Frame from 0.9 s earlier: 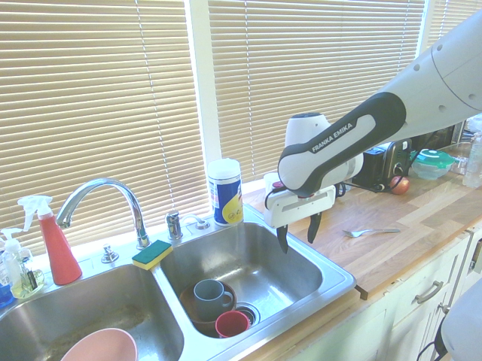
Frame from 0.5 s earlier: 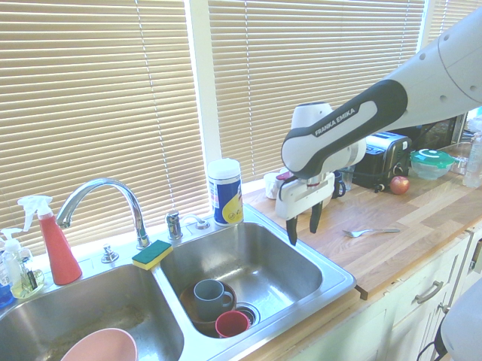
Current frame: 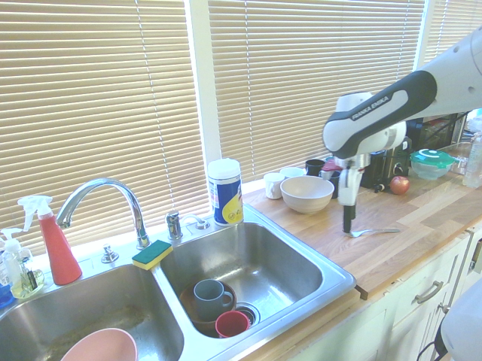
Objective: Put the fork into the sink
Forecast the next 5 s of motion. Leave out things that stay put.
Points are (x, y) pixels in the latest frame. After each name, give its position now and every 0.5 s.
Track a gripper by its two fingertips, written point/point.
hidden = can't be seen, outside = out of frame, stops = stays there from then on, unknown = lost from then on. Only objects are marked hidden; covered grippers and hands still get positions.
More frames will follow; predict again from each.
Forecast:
metal fork: (371, 232) (371, 232) (371, 232) (371, 232) (371, 232) (369, 231) (341, 206) (275, 231) (251, 269) (246, 295) (249, 303)
robot gripper: (346, 233)/(352, 219) (373, 230)/(364, 216) (374, 235)/(365, 221) (373, 235)/(366, 225) (372, 234)/(369, 229) (369, 233)/(369, 230) (340, 209)/(342, 206) (273, 233)/(276, 232) (247, 268)/(251, 267) (243, 294)/(246, 292) (247, 302)/(251, 300)

